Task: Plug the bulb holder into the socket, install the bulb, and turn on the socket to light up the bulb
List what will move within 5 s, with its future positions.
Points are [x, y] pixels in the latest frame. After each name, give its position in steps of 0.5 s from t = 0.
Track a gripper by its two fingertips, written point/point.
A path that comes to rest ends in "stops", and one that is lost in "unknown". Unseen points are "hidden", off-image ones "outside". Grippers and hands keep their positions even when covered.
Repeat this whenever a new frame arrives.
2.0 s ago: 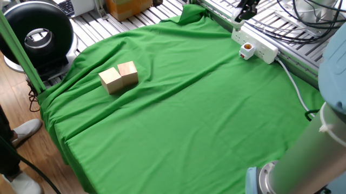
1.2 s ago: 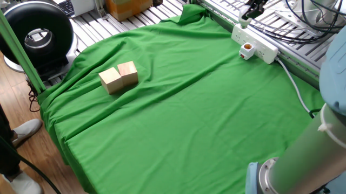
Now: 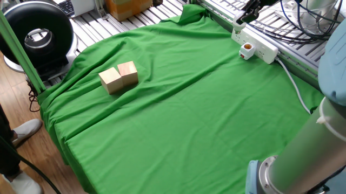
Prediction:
white light bulb: [239, 22] [240, 24] [248, 28] [249, 29] [249, 31] [249, 32] [250, 33] [251, 35] [251, 36] stops
gripper: [238, 18]/[238, 18] [239, 21]/[239, 20] [246, 25]/[246, 25] [247, 26]/[248, 26] [248, 28]/[248, 28] [248, 29]/[248, 28] [250, 30]/[250, 30] [251, 32]/[251, 31] [251, 33]/[251, 33] stops

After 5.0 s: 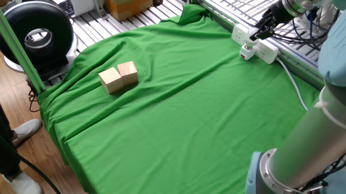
gripper: [251, 35]/[251, 34] [251, 35]/[251, 35] [251, 36]/[251, 36] [251, 36]/[251, 36] [247, 37]/[250, 31] [245, 38]/[249, 30] [247, 40]/[251, 31] [245, 40]/[249, 29] [247, 39]/[249, 28] [254, 38]/[252, 26] [258, 38]/[257, 26]

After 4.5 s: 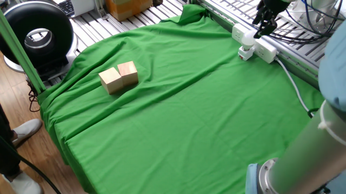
gripper: [254, 38]/[252, 26] [258, 38]/[257, 26] [266, 41]/[265, 30] [266, 36]/[265, 25] [258, 31]/[256, 20] [257, 28]/[255, 17] [249, 25]/[245, 15] [250, 30]/[243, 20] [253, 31]/[244, 21] [250, 37]/[241, 27] [251, 39]/[241, 30]

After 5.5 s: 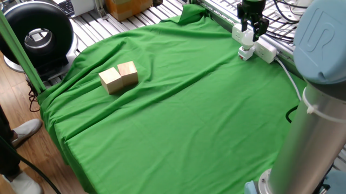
white light bulb: [248, 40] [248, 40] [247, 40] [245, 39] [243, 39] [242, 39] [242, 39] [240, 39] [239, 39] stops
white plug-in bulb holder: [245, 52] [245, 52] [245, 52] [243, 51] [242, 51] [241, 51] [240, 51] [239, 51] stops
white power strip: [254, 43] [254, 43] [254, 43] [252, 42] [251, 42] [251, 42] [250, 43] [250, 43] stops
gripper: [253, 41]/[243, 32] [253, 42]/[244, 33] [248, 40]/[245, 37] [245, 39]/[244, 37] [243, 37]/[242, 37] [242, 37]/[242, 37] [241, 37]/[241, 37] [240, 37]/[240, 37] [238, 37]/[238, 37] [237, 36]/[237, 35] [237, 35]/[237, 34]

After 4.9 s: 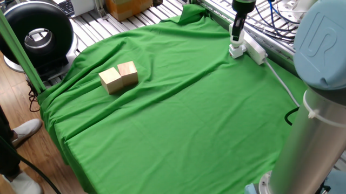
white light bulb: [237, 38] [236, 37] [223, 41] [200, 41] [176, 42] [165, 48] stops
gripper: [237, 35]/[237, 34] [235, 36]/[238, 29] [232, 37]/[239, 23] [232, 33]/[238, 19] [233, 27]/[237, 17] [233, 25]/[236, 17] [229, 25]/[232, 17] [227, 29]/[231, 22] [232, 31]/[236, 25] [226, 33]/[231, 27] [223, 34]/[228, 28]

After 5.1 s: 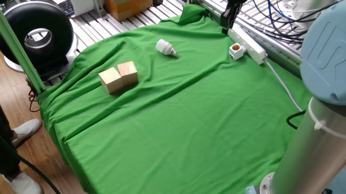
gripper: [223, 34]/[228, 28] [223, 35]/[228, 30] [223, 35]/[227, 30] [206, 31]/[211, 26] [188, 34]/[193, 28] [186, 34]/[192, 27] [174, 34]/[181, 28] [170, 36]/[177, 30] [163, 37]/[171, 30] [153, 42]/[162, 34] [155, 45]/[164, 37]

